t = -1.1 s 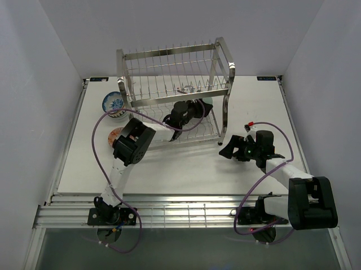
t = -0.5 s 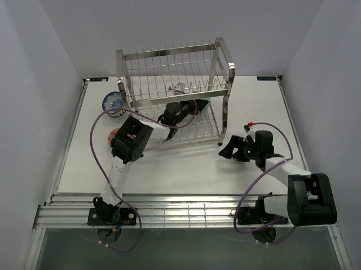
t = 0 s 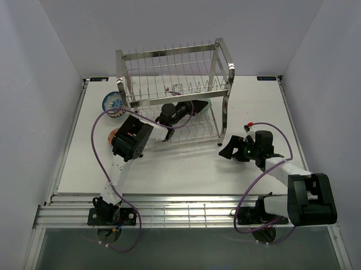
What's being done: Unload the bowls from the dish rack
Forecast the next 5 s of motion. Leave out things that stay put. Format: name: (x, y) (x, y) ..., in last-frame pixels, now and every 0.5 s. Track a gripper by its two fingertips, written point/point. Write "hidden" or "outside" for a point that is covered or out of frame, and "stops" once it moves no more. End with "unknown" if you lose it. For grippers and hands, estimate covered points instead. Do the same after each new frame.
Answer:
pale green bowl: (204, 105) (204, 107) (202, 114) (201, 121) (198, 151) (178, 155) (138, 145) hidden hidden (111, 132) (112, 135)
robot's left gripper: (207, 102)/(208, 102) (208, 105)/(209, 105) (208, 110)/(208, 110) (205, 120)/(205, 120) (202, 150)/(202, 150) (181, 159)/(181, 160) (140, 146)/(141, 146) (121, 147)/(123, 146) (114, 142)/(116, 141) (117, 126)/(118, 126) (120, 129)/(122, 129)

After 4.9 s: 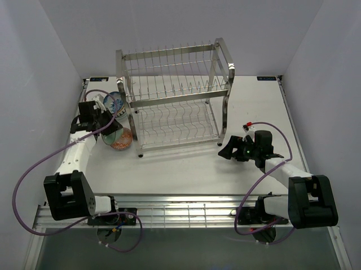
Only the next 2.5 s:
pale green bowl: (112, 134) (114, 138) (117, 139) (120, 138) stops
robot's left gripper: (120, 127)/(121, 126) (123, 133)/(124, 132) (124, 134)/(130, 132) (119, 129)/(128, 127) (112, 125)/(122, 122) (117, 137)/(126, 135)
robot's right gripper: (218, 153)/(230, 154) (218, 153)/(230, 154) (219, 153)/(230, 154) (219, 153)/(232, 154) (225, 145)/(239, 148) (227, 125)/(242, 126)

